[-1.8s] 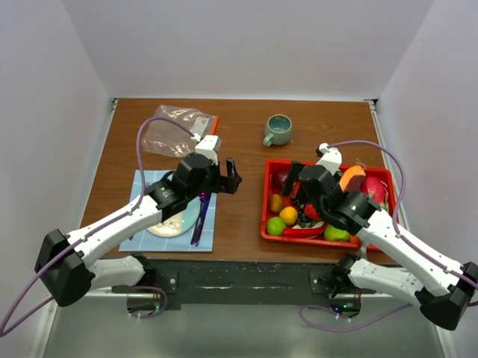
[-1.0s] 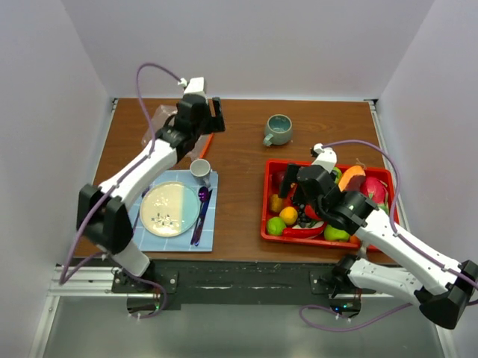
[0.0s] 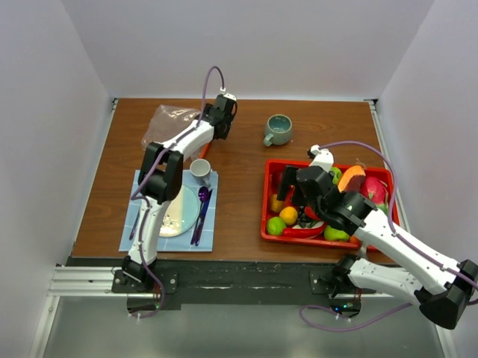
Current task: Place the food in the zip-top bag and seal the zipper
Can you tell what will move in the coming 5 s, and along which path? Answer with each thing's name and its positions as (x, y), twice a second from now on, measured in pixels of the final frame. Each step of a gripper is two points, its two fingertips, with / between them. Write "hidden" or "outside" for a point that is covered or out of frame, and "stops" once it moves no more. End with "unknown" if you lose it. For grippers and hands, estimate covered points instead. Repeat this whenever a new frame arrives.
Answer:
clear zip-top bag with orange zipper: (178, 132) (178, 131) (174, 132) (186, 123) (204, 113) (236, 118) (230, 124) (233, 125) (232, 126) (235, 123) (231, 123)
robot's left gripper: (203, 127)/(217, 132) (199, 131)/(213, 136) (206, 134)/(209, 135) (209, 121)/(209, 121) (217, 96)/(217, 96) (225, 91)/(225, 91) (229, 101)/(229, 101) stops
robot's right gripper: (279, 187)/(305, 190) (277, 189)/(304, 191) (276, 189)/(302, 191) (273, 189)/(299, 191) (256, 161)/(282, 163) (234, 118)/(257, 122) (226, 112)/(247, 115) (227, 112)/(247, 115) (231, 111)/(251, 115) (228, 114)/(246, 117) (234, 111)/(250, 115)

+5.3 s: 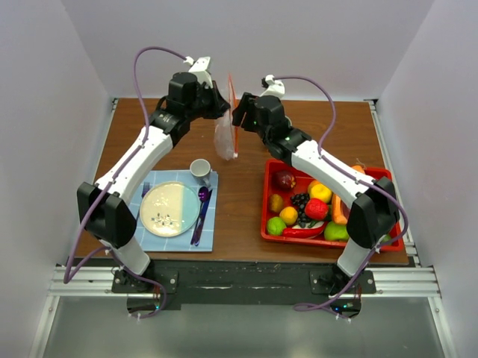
clear zip-top bag with orange zipper: (226, 125) (231, 137) (227, 137) (225, 136) (223, 134) (220, 134) (219, 134) (218, 134) (212, 128) (220, 119) (236, 118)
robot's left gripper: (229, 105)/(229, 105) (225, 116)/(225, 116) (234, 127)/(249, 129) (226, 138)/(244, 143) (228, 141)/(228, 141) (216, 116)/(232, 120) (235, 134)/(250, 137) (234, 140)/(252, 143) (240, 142)/(240, 142) (234, 108)/(234, 108) (240, 120)/(240, 120)
robot's right gripper: (235, 112)/(250, 115) (252, 115)/(252, 115) (277, 119)/(283, 120) (285, 122)/(294, 125) (279, 130)/(288, 132) (274, 134)/(283, 136) (278, 131)/(287, 132) (279, 135)/(288, 137) (278, 136)/(287, 138) (264, 125)/(273, 127) (256, 109)/(264, 112)

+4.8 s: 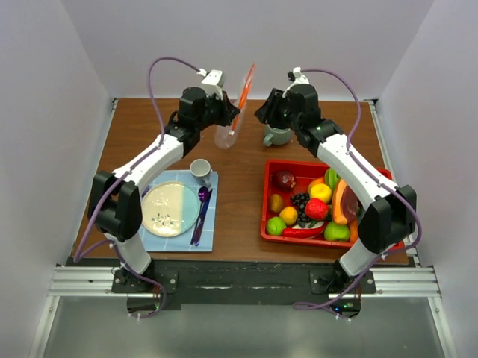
clear zip-top bag with orange zipper: (232, 115) (241, 122) (243, 125) (244, 130) (247, 138) (247, 139) (249, 138) (245, 136) (237, 134) (236, 140) (240, 141)
robot's left gripper: (239, 110)/(239, 110) (241, 121)/(241, 121) (241, 122)/(241, 122) (242, 125)/(242, 125) (246, 129)/(246, 129) (245, 129)/(245, 129) (239, 129)/(243, 129) (230, 126)/(231, 126) (214, 114)/(214, 114) (226, 128)/(226, 128) (235, 129)/(235, 129)
robot's right gripper: (256, 113)/(265, 115) (255, 107)/(263, 110) (255, 104)/(263, 107) (252, 106)/(259, 109) (251, 109)/(257, 112) (253, 116)/(253, 116) (246, 120)/(246, 120) (250, 122)/(250, 122) (262, 126)/(262, 126) (256, 133)/(260, 133) (261, 132)/(277, 132)

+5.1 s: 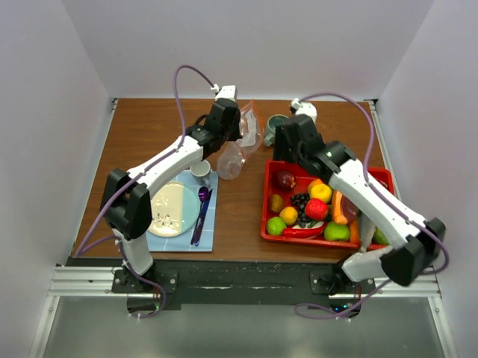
bright red apple: (316, 209) (316, 209) (316, 209) (315, 209) hidden hidden (257, 132) (259, 134) (258, 140) (255, 140) (253, 145)
robot's left gripper: (236, 130)/(236, 130) (238, 131)/(238, 131) (237, 131)/(237, 131) (237, 131)/(237, 131) (239, 132)/(239, 132) (244, 133)/(244, 133) (248, 134)/(248, 134) (248, 134)/(248, 134) (247, 133)/(247, 133) (246, 132)/(246, 132) (240, 124)/(249, 124)
robot's right gripper: (277, 151)/(295, 152) (304, 190)/(330, 196) (303, 198)/(329, 207) (305, 205)/(327, 212) (301, 192)/(317, 197) (255, 131)/(271, 135) (252, 128)/(267, 132) (248, 129)/(270, 134) (257, 123)/(277, 127) (265, 140)/(276, 142) (267, 138)/(267, 138)

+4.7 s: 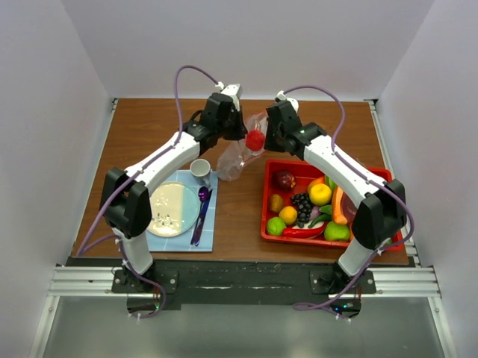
bright red apple: (255, 140) (252, 149) (247, 153) (243, 152) (244, 153) (244, 153) (244, 153) (244, 153) (244, 153) (241, 152) (236, 150)
yellow apple: (320, 194) (320, 194) (320, 194) (320, 194) (320, 194) (320, 194) (320, 194) (316, 188) (297, 160) (264, 133) (251, 142)
robot's left gripper: (246, 131)/(246, 131) (241, 117)/(245, 118) (229, 114)/(229, 114) (235, 118)/(235, 118) (242, 122)/(242, 122) (243, 121)/(243, 121) (243, 122)/(243, 122) (243, 122)/(243, 122) (243, 122)/(243, 122) (246, 117)/(246, 117) (246, 116)/(246, 116)
robot's right gripper: (267, 144)/(270, 145) (267, 138)/(267, 138) (270, 130)/(270, 130) (262, 138)/(276, 139) (294, 161)/(319, 168) (305, 183)/(331, 188) (305, 189)/(331, 192) (310, 191)/(327, 193) (291, 159)/(310, 163) (249, 127)/(267, 130) (243, 129)/(268, 133)

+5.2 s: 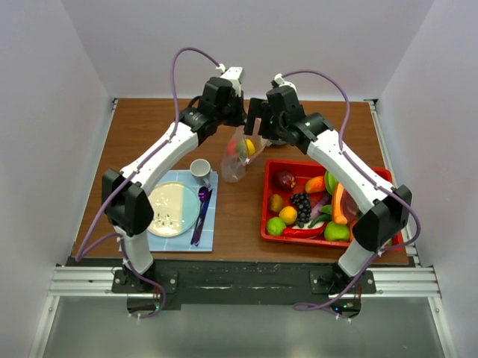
yellow apple: (246, 148) (242, 157) (242, 157) (242, 157) (242, 157) (242, 158) (242, 158) (240, 159) (237, 161) stops
dark red apple: (284, 181) (284, 181) (284, 181) (282, 181) (281, 177) (278, 153) (271, 129) (254, 127) (250, 136) (247, 142) (247, 142)
robot's right gripper: (246, 128)/(272, 132) (277, 153)/(302, 156) (270, 171)/(294, 171) (271, 176)/(294, 175) (271, 181)/(295, 180) (278, 173)/(295, 173) (263, 129)/(282, 131) (248, 129)/(270, 131) (254, 125)/(281, 128) (280, 184)/(301, 184) (270, 201)/(288, 198)

